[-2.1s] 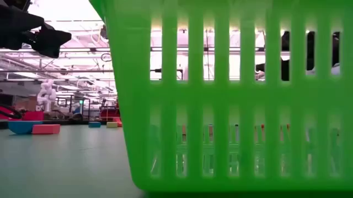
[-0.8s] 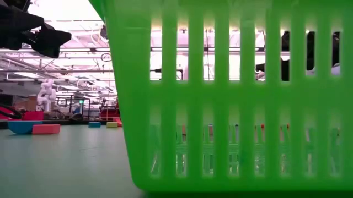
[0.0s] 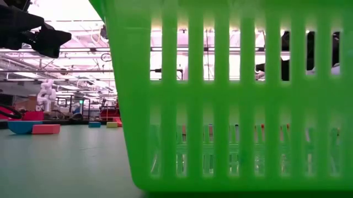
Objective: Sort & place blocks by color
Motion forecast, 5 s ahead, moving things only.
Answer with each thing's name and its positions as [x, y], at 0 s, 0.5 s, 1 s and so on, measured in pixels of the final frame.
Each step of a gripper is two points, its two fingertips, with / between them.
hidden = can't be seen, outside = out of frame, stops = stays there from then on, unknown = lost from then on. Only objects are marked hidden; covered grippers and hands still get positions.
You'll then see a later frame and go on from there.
left gripper: [44, 20]/[71, 36] [44, 20]/[71, 36] [45, 20]/[72, 36] [49, 3]/[74, 22] [50, 0]/[75, 11] [68, 0]/[87, 16] [100, 51]/[101, 64] [49, 96]/[52, 91] [36, 112]/[44, 107] [23, 127]/[37, 123] [19, 134]/[30, 129]

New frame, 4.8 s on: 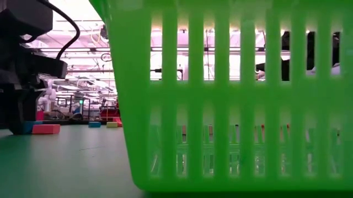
blue semicircle block: [24, 127] [23, 127] [46, 96] [70, 13] hidden hidden hidden hidden hidden hidden hidden
left gripper: [18, 134]/[32, 129] [19, 134]/[26, 130] [44, 103]/[48, 98] [68, 12]/[76, 20] outside outside outside [120, 24]/[121, 35] [130, 37]/[129, 43] [132, 44]/[130, 50] [125, 41]/[123, 49]
right gripper: [255, 68]/[259, 50] [259, 67]/[264, 47] [259, 67]/[264, 47] [259, 67]/[264, 47] [259, 66]/[264, 46] [259, 61]/[263, 42] [258, 50]/[264, 30] [255, 43]/[262, 23] [232, 52]/[238, 36] [204, 70]/[211, 59] [193, 90]/[200, 84]

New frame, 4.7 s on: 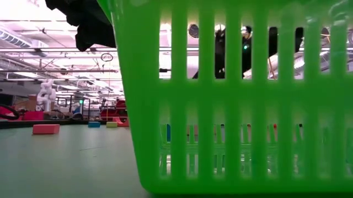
left gripper: [130, 45]/[127, 51] [122, 39]/[120, 48] [113, 33]/[113, 45] [110, 33]/[110, 46] [112, 34]/[112, 47] [117, 39]/[117, 49] [123, 45]/[121, 53] stops
right gripper: [192, 79]/[200, 70] [193, 98]/[201, 93] [194, 117]/[202, 116] [196, 128]/[203, 129] [199, 115]/[203, 115] [213, 87]/[217, 87] [246, 101]/[251, 101] [258, 116]/[265, 116] [264, 108]/[271, 109] [278, 97]/[286, 97] [298, 96]/[306, 96]

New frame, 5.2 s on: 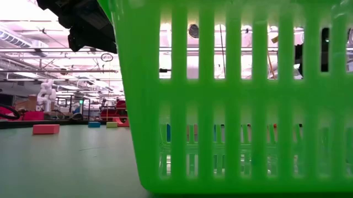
left gripper: [125, 47]/[122, 53] [125, 47]/[122, 53] [125, 47]/[122, 53] [125, 47]/[122, 53] [125, 47]/[122, 53] [125, 47]/[123, 53] [127, 47]/[125, 53] [131, 51]/[129, 56] [139, 60]/[136, 64] [143, 70]/[140, 72] [131, 78]/[129, 78]
right gripper: [306, 97]/[314, 97] [308, 112]/[317, 113] [310, 124]/[318, 125] [308, 122]/[315, 123] [306, 121]/[312, 122] [296, 114]/[301, 115] [256, 82]/[260, 84] [227, 69]/[230, 71] [212, 83]/[216, 85] [200, 94]/[204, 95] [196, 89]/[203, 91]

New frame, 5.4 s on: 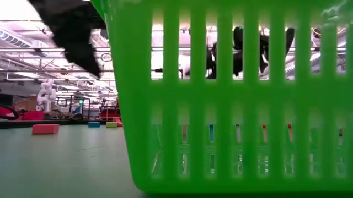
red rectangular block: [46, 129] [52, 129] [59, 129] [65, 129] [67, 129] [67, 129] [68, 130] hidden hidden hidden hidden
left gripper: [99, 78]/[101, 74] [72, 105]/[75, 102] [51, 127]/[56, 124] [60, 126]/[67, 123] [62, 129]/[72, 124] [58, 134]/[72, 128] [71, 134]/[76, 128] [131, 86]/[132, 82] [164, 66]/[163, 66] [187, 56]/[186, 60] [201, 50]/[200, 56]
right gripper: [186, 74]/[193, 75] [184, 60]/[191, 66] [182, 49]/[189, 58] [182, 51]/[189, 59] [183, 53]/[189, 60] [184, 55]/[191, 62] [184, 56]/[191, 67] [184, 47]/[191, 71] [186, 44]/[194, 70] [187, 44]/[198, 69] [188, 43]/[200, 67]

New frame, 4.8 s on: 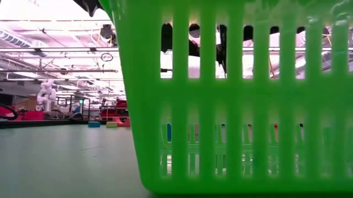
left gripper: [201, 50]/[200, 56] [201, 50]/[200, 56] [203, 44]/[200, 50] [199, 43]/[199, 47] [196, 54]/[189, 61] [190, 66]/[181, 71] [182, 78]/[175, 81] [177, 89]/[171, 90] [183, 102]/[177, 103] [188, 111]/[180, 111] [188, 113]/[180, 114]
right gripper: [188, 44]/[200, 69] [188, 42]/[201, 65] [194, 76]/[203, 83] [206, 92]/[215, 97] [207, 92]/[215, 97] [221, 103]/[229, 106] [238, 115]/[246, 118] [247, 123]/[254, 124] [220, 108]/[225, 110] [202, 103]/[207, 105] [199, 113]/[204, 114]

